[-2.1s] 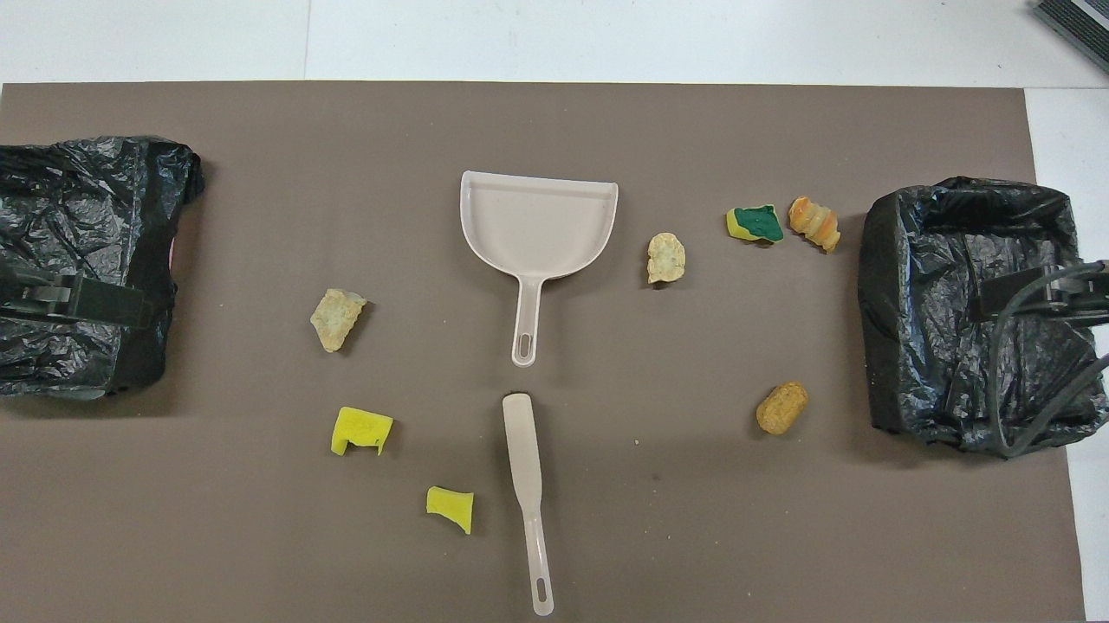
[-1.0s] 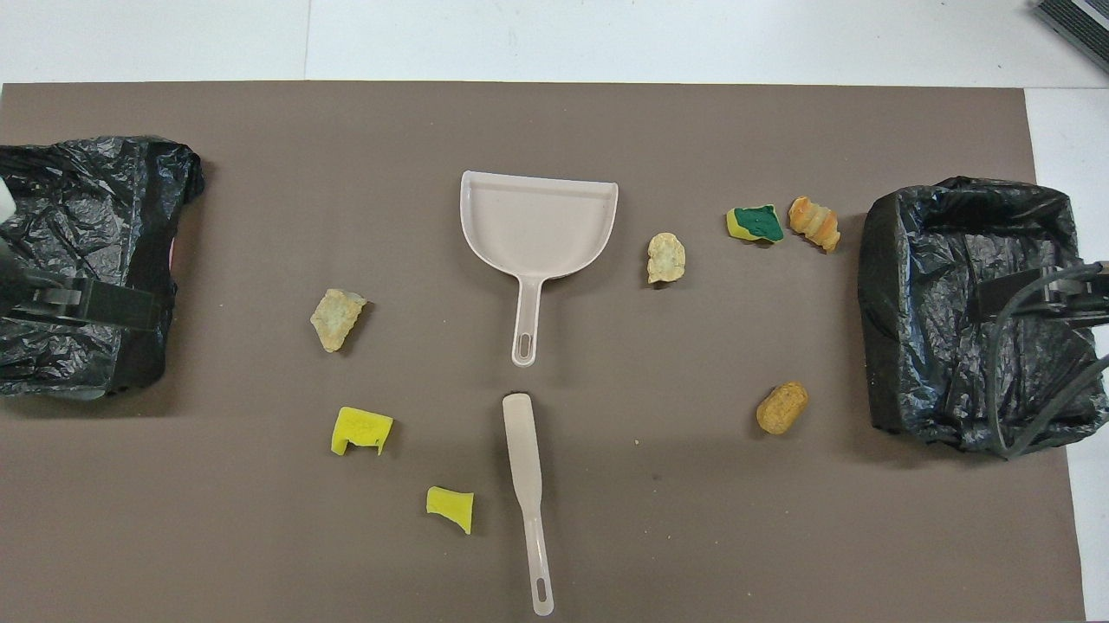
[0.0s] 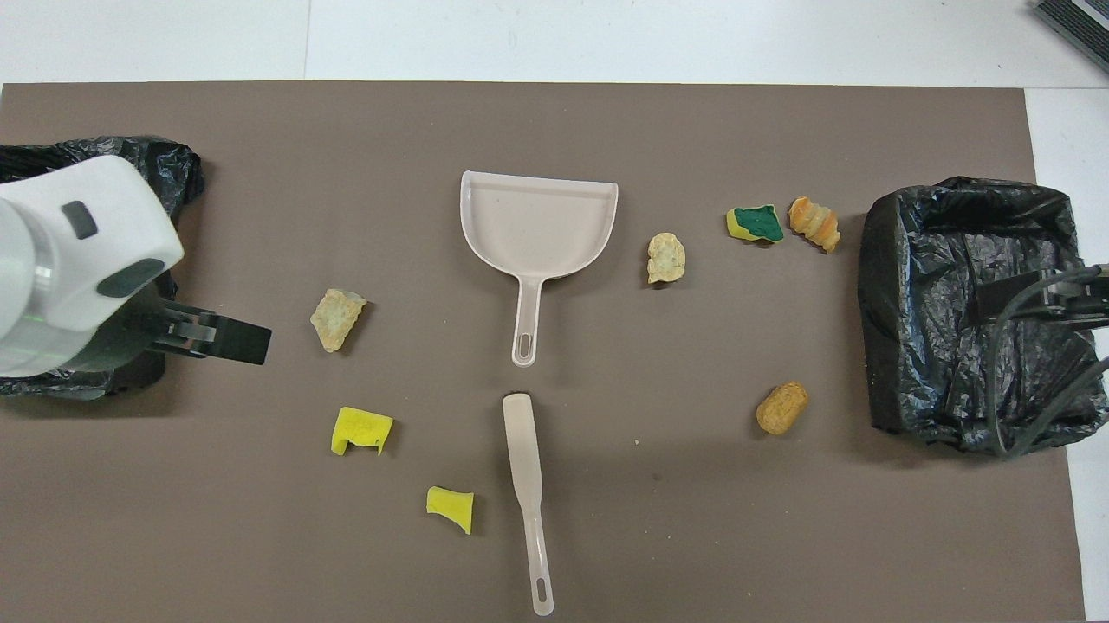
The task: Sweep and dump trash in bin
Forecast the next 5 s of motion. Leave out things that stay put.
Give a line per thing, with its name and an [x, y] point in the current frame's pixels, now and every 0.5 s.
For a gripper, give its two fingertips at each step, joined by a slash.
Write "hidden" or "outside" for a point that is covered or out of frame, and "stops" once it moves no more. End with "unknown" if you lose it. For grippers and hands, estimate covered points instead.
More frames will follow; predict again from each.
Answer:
beige dustpan: [537, 242] [537, 242] [537, 242] [537, 242] [537, 242] [537, 242] [537, 242] [537, 242] [551, 230] [571, 213] [627, 225]
beige hand brush: [529, 498] [529, 498] [529, 498] [529, 498] [529, 498] [529, 498] [529, 498] [529, 498] [526, 499] [523, 500] [479, 470]
robot's left gripper: [277, 351]/[177, 332] [436, 414]/[345, 404] [511, 472]/[430, 462] [557, 526]/[488, 516] [568, 532]/[499, 526] [563, 533]/[496, 529] [569, 528]/[506, 524] [569, 527]/[506, 524] [571, 531]/[508, 527] [543, 536]/[520, 535] [494, 507]/[475, 509]
robot's right gripper: [1078, 316]/[982, 312] [1033, 307]/[943, 304] [969, 308]/[883, 312] [856, 296]/[779, 308] [747, 279]/[674, 282] [622, 267]/[555, 263] [551, 300]/[493, 298] [543, 309]/[510, 308] [551, 316]/[530, 317] [607, 284]/[586, 293] [718, 272]/[704, 289]

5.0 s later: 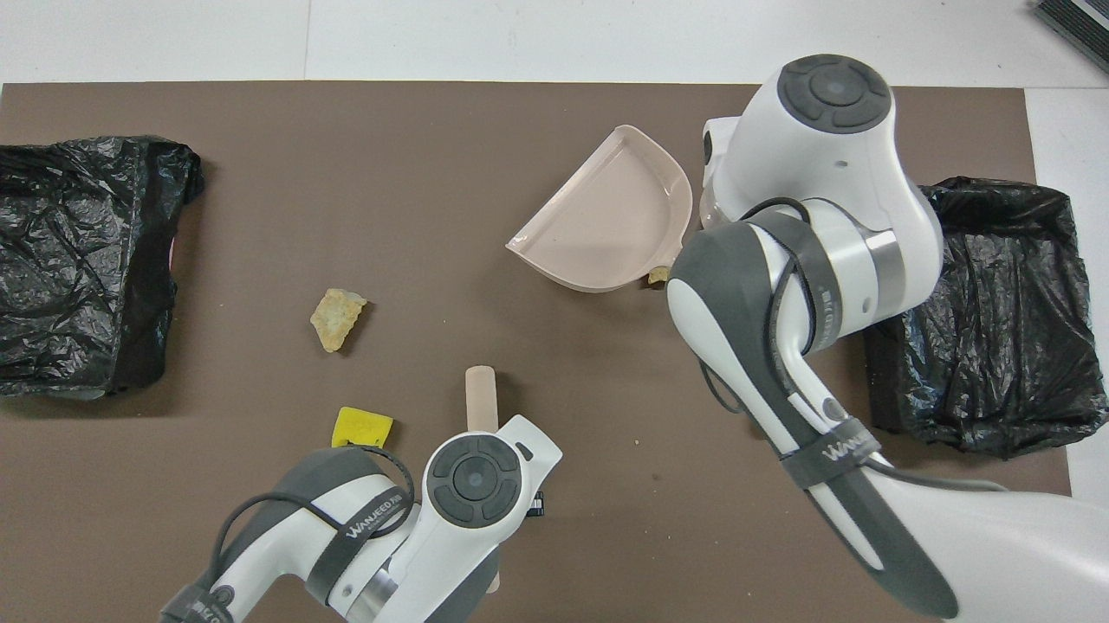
beige dustpan: [626, 220] [642, 283] [634, 329] [635, 347] [611, 375] [598, 374] stops
beige hand brush: [485, 474] [415, 429] [328, 385] [267, 361] [324, 371] [362, 394] [327, 434] [320, 458] [346, 446] [372, 433] [388, 427]
bread chunk with striped crust: [338, 318] [338, 318] [338, 318] [341, 319] [378, 323] [440, 336] [452, 339] stops
larger notched yellow sponge piece: [362, 429] [362, 429] [362, 429] [362, 429] [362, 429] [362, 429] [362, 429] [371, 423] [389, 408] [408, 393] [419, 384]
robot's left gripper: [499, 512]/[480, 513] [432, 465]/[413, 468] [316, 408]/[297, 413] [268, 391]/[249, 393] [327, 407]/[309, 403] [370, 428]/[352, 423] [347, 460]/[328, 465] [329, 507]/[310, 517] [383, 500]/[367, 512] [417, 455]/[400, 464] [418, 454]/[401, 463]
robot's right gripper: [710, 271]/[695, 288] [752, 288]/[748, 310] [728, 327]/[728, 350] [713, 343]/[715, 366] [695, 360]/[696, 383] [681, 354]/[683, 376] stops

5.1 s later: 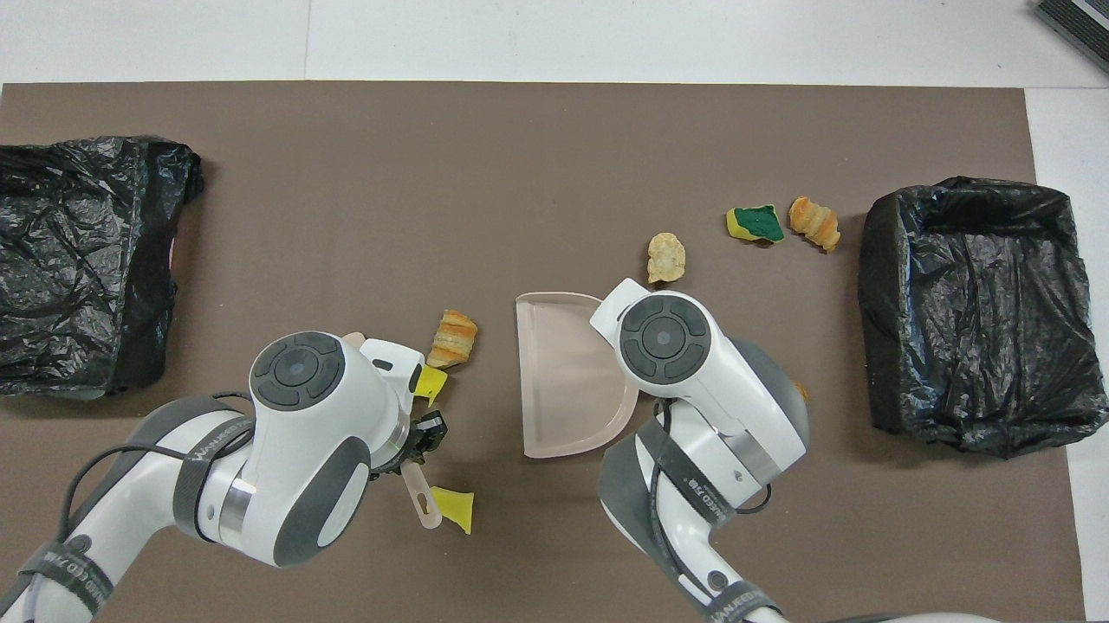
beige hand brush: [388, 427] [379, 434] [374, 433] [369, 453] [388, 493] [432, 542] [455, 540] [456, 488] [486, 460] [537, 467] [490, 420]
larger notched yellow sponge piece: [419, 384] [417, 384] [415, 382] [405, 389] [401, 413] [410, 449] [427, 444] [452, 399] [489, 350] [527, 325] [527, 325]
smaller yellow sponge piece: [450, 507] [450, 507] [450, 507] [450, 507] [450, 507] hidden hidden [477, 447] [510, 429] [582, 415] [583, 415]
robot's left gripper: [418, 454]/[401, 463] [406, 463]/[388, 471] [401, 462]/[383, 470] [392, 483]/[373, 492] [421, 523]/[404, 534] [475, 589]/[460, 605] [489, 562]/[476, 578] [489, 505]/[474, 517] [512, 484]/[495, 491] [576, 500]/[557, 502] [501, 439]/[482, 443]

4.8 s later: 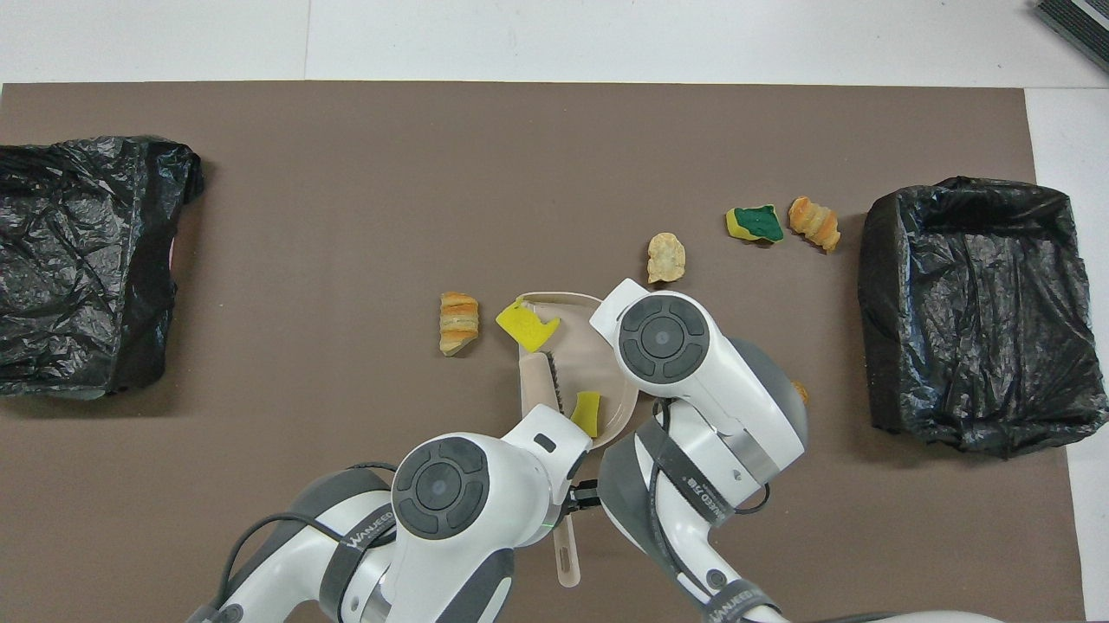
beige dustpan: [593, 374] [593, 374] [593, 374] [593, 374] [593, 374] [627, 350] [712, 334] [858, 332] [1006, 316] [1084, 285] [1087, 265]
beige hand brush: [551, 466] [406, 359] [372, 345] [484, 398] [487, 397] [476, 444] [504, 508] [520, 541] stops
bread chunk with striped crust: [459, 322] [459, 322] [459, 322] [541, 366] [546, 370] [573, 349] [652, 337] [796, 335] [944, 321] [1021, 292] [1010, 272]
larger notched yellow sponge piece: [527, 325] [527, 325] [527, 325] [592, 363] [596, 365] [629, 344] [711, 328] [856, 320] [1007, 303] [1082, 278] [1077, 259]
smaller yellow sponge piece: [584, 415] [582, 415] [582, 415] [584, 417] [584, 417] [613, 400] [698, 389] [849, 386] [996, 372] [1068, 344] [1057, 320]
robot's left gripper: [556, 477]/[537, 481] [418, 390]/[400, 393] [385, 384]/[368, 384] [493, 436]/[476, 432] [500, 431]/[482, 430] [477, 465]/[458, 465] [524, 552]/[505, 554] [535, 583]/[516, 585] [535, 577]/[516, 579] [542, 532]/[478, 536] [494, 435]/[421, 437]
robot's right gripper: [678, 353]/[680, 374] [678, 353]/[680, 374] [678, 353]/[680, 374] [678, 353]/[680, 374] [678, 353]/[680, 375] [701, 334]/[702, 357] [799, 307]/[803, 331] [958, 284]/[967, 309] outside outside outside

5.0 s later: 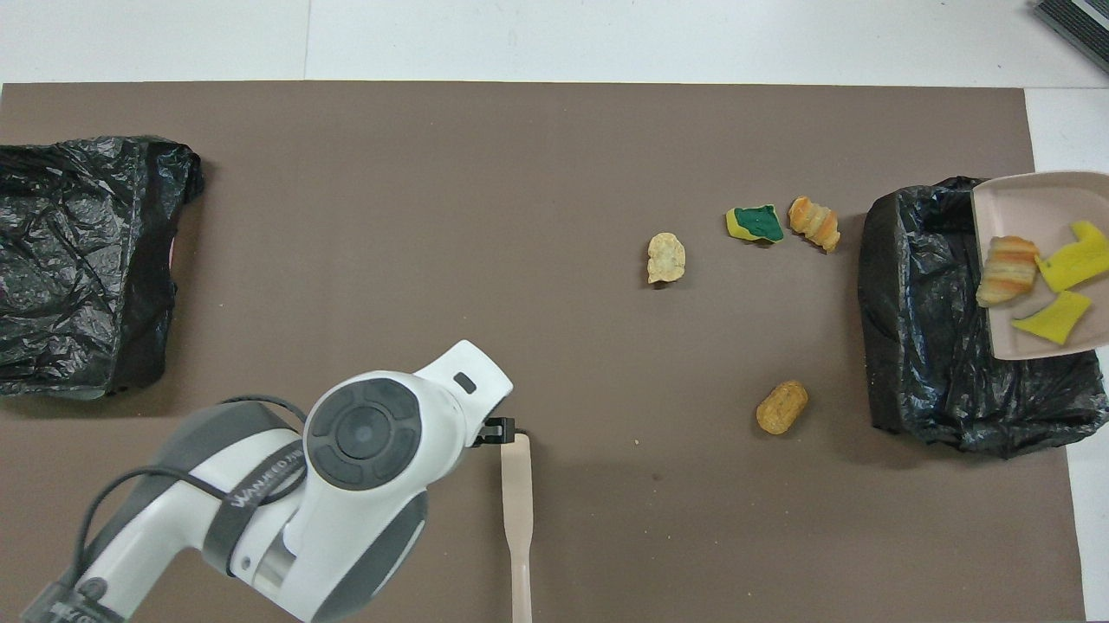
beige dustpan: [1085, 265] [1086, 269] [1095, 263] [1093, 243] [1072, 254] [1019, 257] [982, 255] [928, 242] [779, 243] [631, 258] [550, 261]
bread chunk with striped crust: [1007, 272] [937, 289] [932, 289] [932, 289] [932, 289] hidden hidden [932, 289] hidden [932, 289] [932, 289]
larger notched yellow sponge piece: [1074, 258] [1057, 268] [1073, 259] [1014, 247] [982, 273] hidden hidden [970, 273] hidden [970, 273] [970, 273]
smaller yellow sponge piece: [1054, 318] [1054, 325] [1063, 320] [1012, 299] hidden hidden [1022, 303] stops
robot's left gripper: [489, 428]/[416, 430] [382, 345]/[298, 340] [215, 315]/[112, 304] [152, 287]/[45, 279] [106, 265]/outside [120, 271]/[11, 264] [96, 271]/outside [85, 271]/outside stops
robot's right gripper: outside outside outside outside outside outside [1091, 273]/[1081, 299] [984, 309]/[962, 325] [816, 335]/[791, 346] [656, 343]/[632, 345] [546, 334]/[525, 335]

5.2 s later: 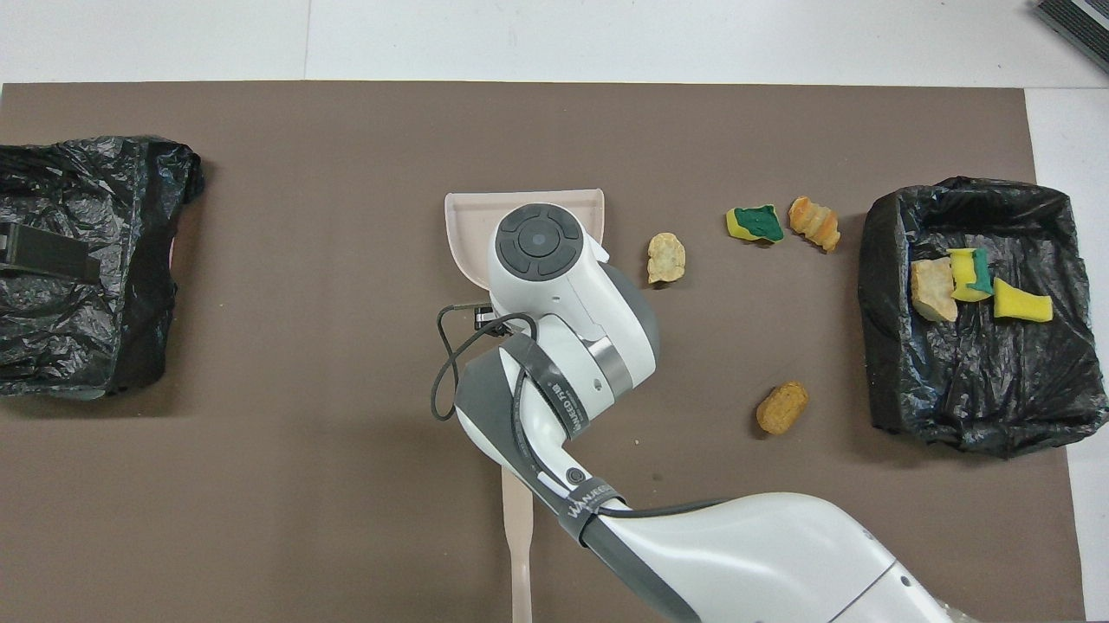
beige hand brush: [518, 538] [518, 538] [518, 538] [518, 538] [518, 538] [518, 538] [524, 538] [553, 538] [592, 528] [691, 495] [719, 488]
robot's left gripper: [85, 271]/outside [85, 271]/outside [85, 271]/outside [102, 272]/outside [232, 289]/[124, 275] [380, 258]/[291, 246] [501, 268]/[431, 261] [522, 297]/[458, 289] [531, 306]/[468, 297] [544, 316]/[482, 307] [532, 321]/[490, 316]
robot's right gripper: [536, 325]/[514, 326] [536, 312]/[475, 309] [563, 371]/[496, 372] [594, 480]/[524, 483] [571, 557]/[503, 555] [562, 579]/[502, 585] [550, 590]/[510, 594] [561, 592]/[543, 592] [646, 575]/[626, 573] [715, 545]/[696, 536] [794, 529]/[775, 520]

